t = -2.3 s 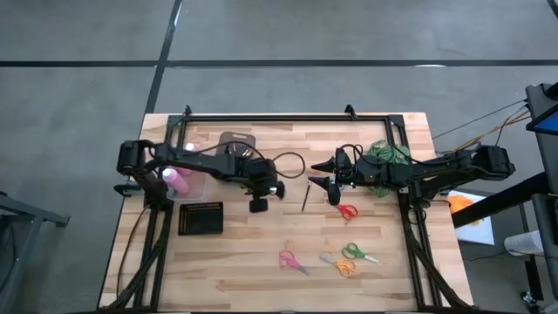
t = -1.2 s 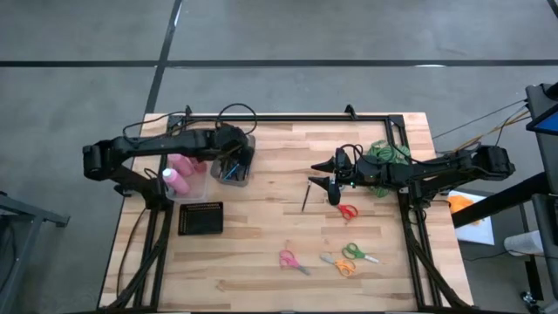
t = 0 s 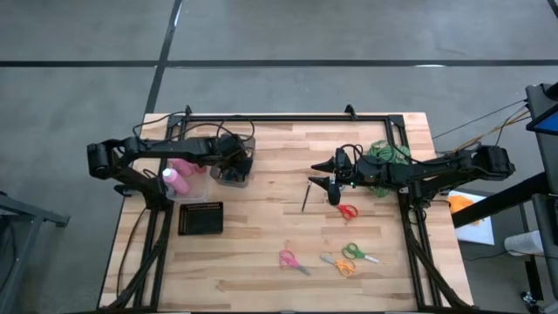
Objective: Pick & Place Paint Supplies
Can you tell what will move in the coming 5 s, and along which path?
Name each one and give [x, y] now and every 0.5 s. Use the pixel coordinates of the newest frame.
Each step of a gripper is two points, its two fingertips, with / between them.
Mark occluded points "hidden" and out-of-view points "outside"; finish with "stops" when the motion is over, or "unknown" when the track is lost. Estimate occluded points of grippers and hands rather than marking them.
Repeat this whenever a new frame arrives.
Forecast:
blue paintbrush: [231, 171] [231, 171] [235, 169] hidden hidden hidden [242, 163] stops
robot's left gripper: [233, 161]/[238, 163] [233, 161]/[241, 163] [250, 153]/[255, 157] [264, 163]/[266, 172] [257, 179]/[255, 190] [256, 179]/[255, 190] [254, 182]/[253, 193] stops

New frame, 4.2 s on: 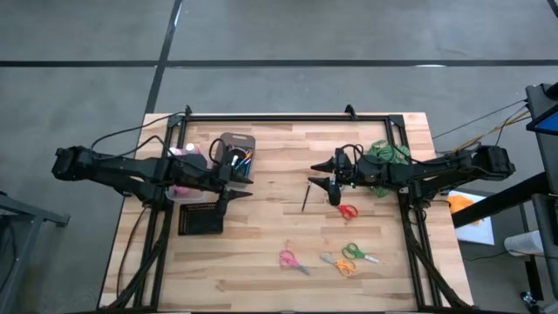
robot's right gripper: [308, 178]/[311, 168] [303, 170]/[305, 160] [309, 181]/[308, 168] [299, 191]/[294, 180] [307, 198]/[300, 189] [310, 200]/[302, 192] [310, 203]/[303, 195] [313, 208]/[306, 199] [309, 204]/[305, 199] stops

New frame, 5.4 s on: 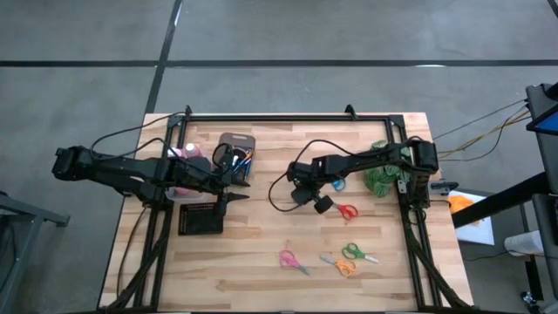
black paintbrush: hidden hidden [266, 176] [251, 172] [239, 169] [235, 167] stops
robot's right gripper: [301, 197]/[301, 196] [286, 188]/[286, 188] [267, 176]/[267, 176] [250, 168]/[250, 168] [239, 169]/[239, 168] [235, 171]/[235, 170] [235, 172]/[235, 172] [236, 172]/[236, 172] [236, 173]/[235, 171] [236, 173]/[234, 171] [254, 178]/[253, 175]

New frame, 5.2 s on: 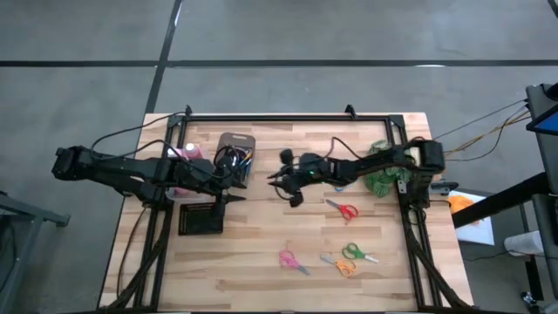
red scissors: [344, 209] [344, 209] [344, 209] [344, 209] hidden hidden hidden hidden hidden [307, 207] [276, 211]
robot's right gripper: [268, 182]/[267, 178] [300, 198]/[300, 194] [309, 212]/[311, 209] [337, 220]/[339, 217] [346, 219]/[348, 217] [345, 216]/[347, 214] [345, 217]/[347, 215] [346, 216]/[346, 216] [339, 214]/[339, 214] [307, 212]/[308, 212] [282, 217]/[282, 216]

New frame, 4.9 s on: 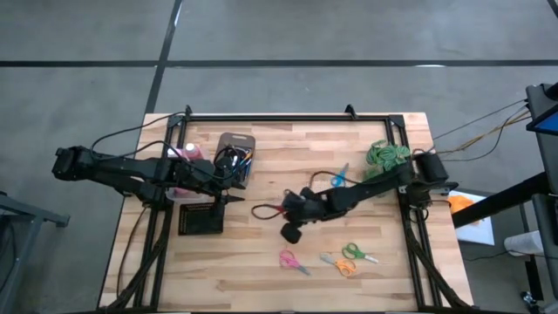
red scissors: [281, 209] [259, 220] stops
robot's right gripper: [285, 216]/[286, 215] [269, 222]/[269, 222] [268, 228]/[268, 228] [264, 230]/[266, 225] [263, 232]/[265, 227] [263, 234]/[264, 228] [292, 231]/[292, 224] [326, 212]/[325, 205] stops

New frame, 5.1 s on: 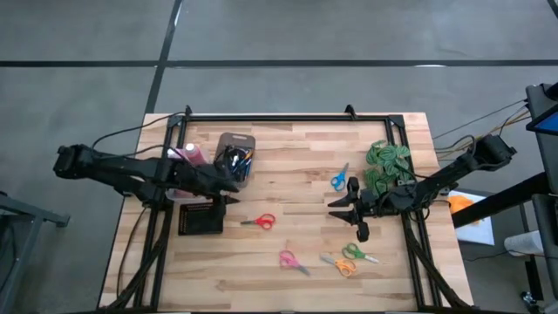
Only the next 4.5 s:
robot's left gripper: [240, 191]/[240, 201] [250, 198]/[251, 208] [265, 204]/[266, 214] [266, 202]/[267, 211] [265, 203]/[266, 213] [267, 205]/[268, 215] [266, 209]/[267, 219] [267, 213]/[267, 216] [268, 214]/[268, 215] [266, 210]/[266, 210]

